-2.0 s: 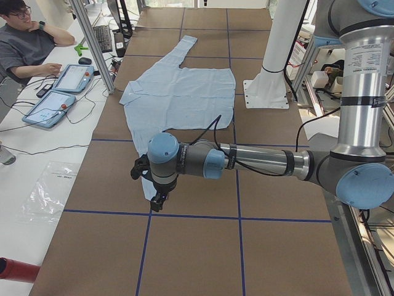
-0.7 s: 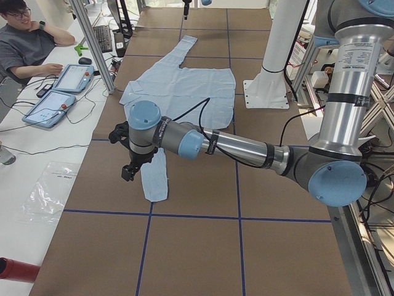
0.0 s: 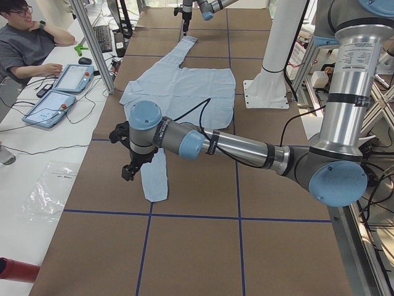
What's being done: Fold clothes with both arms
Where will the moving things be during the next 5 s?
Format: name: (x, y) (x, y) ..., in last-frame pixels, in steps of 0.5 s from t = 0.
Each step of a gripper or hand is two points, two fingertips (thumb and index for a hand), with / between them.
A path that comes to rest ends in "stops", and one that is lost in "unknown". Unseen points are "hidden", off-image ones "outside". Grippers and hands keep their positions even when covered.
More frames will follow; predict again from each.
hand on the right: (29, 30)/(26, 27) (29, 30)/(26, 26) (28, 29)/(25, 24) (28, 25)/(24, 17) (28, 22)/(23, 11) (32, 16)/(27, 7) (37, 10)/(32, 4) (41, 5)/(36, 2) (42, 7)/(37, 4) (41, 12)/(36, 9) (40, 17)/(34, 14)
robot's left gripper: (132, 178)/(148, 162) (133, 180)/(150, 164) (137, 182)/(153, 165) (138, 182)/(154, 166) (138, 183)/(154, 166) (139, 184)/(154, 167) (139, 184)/(155, 168) (140, 185)/(156, 168) (141, 187)/(157, 170) (141, 187)/(156, 169) (136, 180)/(150, 163)
robot's right gripper: (185, 36)/(187, 31) (187, 38)/(189, 34) (188, 39)/(190, 35) (188, 38)/(188, 37) (181, 36)/(181, 36) (171, 50)/(171, 50) (163, 65)/(163, 65) (160, 83)/(160, 83) (163, 93)/(163, 92) (163, 98)/(164, 91) (160, 89)/(163, 80)

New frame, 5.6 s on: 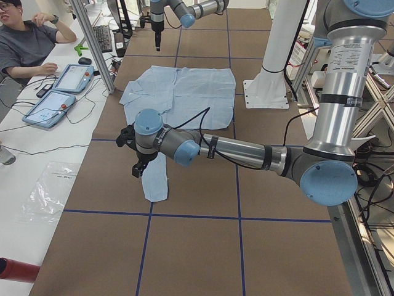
hand on the left: (55, 64)/(57, 68) (52, 59)/(54, 62) (48, 54)/(50, 57) (47, 53)/(49, 55) (49, 56)/(51, 59) (50, 58)/(52, 61) stops
hand on the right: (38, 24)/(33, 22) (42, 34)/(38, 34) (45, 43)/(44, 46) (48, 50)/(49, 54) (50, 52)/(53, 56) (51, 54)/(54, 58) (51, 56)/(53, 59) (51, 57)/(53, 60) (54, 59)/(56, 61) stops
robot's left gripper: (140, 174)/(153, 157) (140, 180)/(150, 162) (143, 191)/(150, 174) (150, 199)/(156, 181) (156, 199)/(161, 182) (162, 202)/(166, 187) (164, 202)/(168, 190) (165, 202)/(168, 192) (165, 194)/(166, 193) (162, 175)/(162, 174) (153, 153)/(153, 153)
robot's right gripper: (158, 53)/(159, 45) (174, 26)/(172, 19) (194, 11)/(192, 5) (202, 10)/(201, 4) stops

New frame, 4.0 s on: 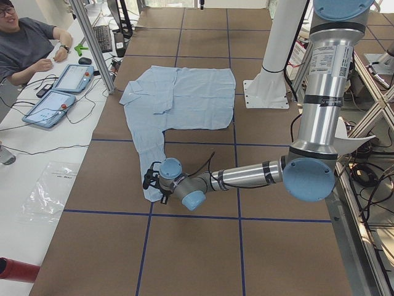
light blue shirt: (175, 107) (175, 106) (175, 105) (176, 103) (177, 101) (178, 100) stops
robot's left gripper: (166, 195)/(166, 194) (162, 177)/(163, 177) (154, 156)/(154, 155) (143, 129)/(143, 129) (149, 98)/(149, 98) (165, 74)/(165, 74) (183, 71)/(183, 71) (192, 77)/(193, 68) (195, 85)/(198, 73) (196, 96)/(201, 84) (203, 115)/(207, 103)
robot's right gripper: (202, 10)/(201, 4) (202, 10)/(201, 4) (202, 10)/(201, 5) (202, 10)/(201, 5) (202, 10)/(201, 5) (202, 10)/(201, 5) (202, 10)/(201, 5) (201, 10)/(200, 5) (199, 19)/(200, 14) (207, 37)/(208, 32) (218, 51)/(220, 45)

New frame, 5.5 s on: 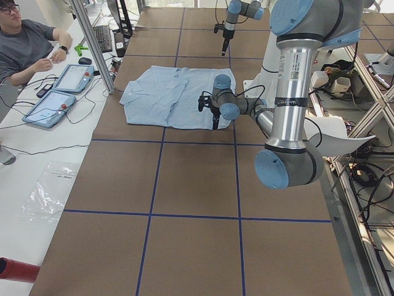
hand on the left: (50, 60)/(52, 63) (50, 60)/(52, 63) (48, 58)/(50, 61) (43, 53)/(45, 56) (38, 47)/(40, 51) outside outside outside outside outside outside
hand on the right: (50, 59)/(53, 62) (51, 59)/(54, 62) (52, 59)/(54, 62) (52, 58)/(54, 61) (53, 58)/(55, 61) (47, 45)/(47, 46) (40, 29)/(37, 27) (34, 17)/(29, 12) outside outside outside
robot's left gripper: (213, 129)/(215, 116) (222, 130)/(222, 120) (223, 129)/(223, 123) (224, 129)/(223, 124) (225, 129)/(224, 125) (225, 126)/(225, 126) (225, 123)/(225, 123) (225, 119)/(225, 119) (226, 119)/(226, 118) stops
robot's right gripper: (223, 56)/(225, 50) (223, 56)/(225, 50) (224, 56)/(226, 50) (224, 56)/(226, 51) (225, 57)/(226, 51) (225, 57)/(227, 51) (225, 61)/(228, 56) (224, 69)/(226, 65) (225, 71)/(226, 68) (227, 72)/(228, 70) (229, 68)/(229, 68)

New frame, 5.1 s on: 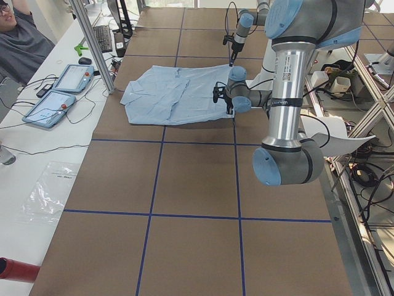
light blue shirt: (181, 95) (190, 91) (199, 88) (192, 89) (188, 90) stops
robot's left gripper: (228, 114)/(228, 114) (246, 96)/(246, 96) (246, 84)/(246, 84) (205, 80)/(205, 80) (181, 83)/(181, 83) (168, 101)/(168, 101) (167, 111)/(167, 110) (169, 111)/(169, 108) (175, 117)/(178, 106) (190, 123)/(194, 110) (202, 122)/(204, 109)
robot's right gripper: (230, 67)/(230, 67) (244, 49)/(244, 49) (245, 35)/(245, 35) (216, 34)/(216, 34) (194, 36)/(194, 36) (184, 48)/(184, 48) (179, 56)/(179, 56) (178, 57)/(179, 57) (176, 55)/(179, 50) stops

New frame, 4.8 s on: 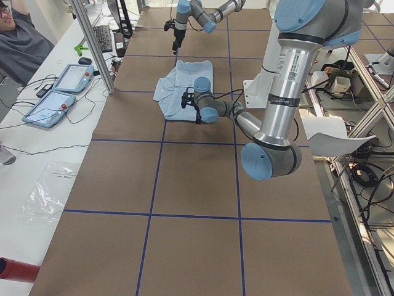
light blue shirt: (186, 92) (186, 92) (186, 92) (185, 95) (184, 98) (176, 104) (167, 110) (158, 117) stops
robot's left gripper: (200, 123)/(202, 110) (204, 121)/(204, 110) (207, 118)/(207, 113) (206, 118)/(206, 118) (181, 132)/(181, 132) (142, 131)/(142, 131) (118, 126)/(120, 124) (121, 129)/(130, 118) (123, 128)/(131, 116) stops
robot's right gripper: (175, 54)/(179, 48) (175, 54)/(179, 48) (175, 54)/(179, 48) (175, 54)/(179, 48) (176, 56)/(180, 49) (176, 57)/(180, 51) (175, 59)/(179, 53) (167, 74)/(175, 68) (165, 86)/(173, 80) (167, 92)/(174, 87) (168, 94)/(174, 89)

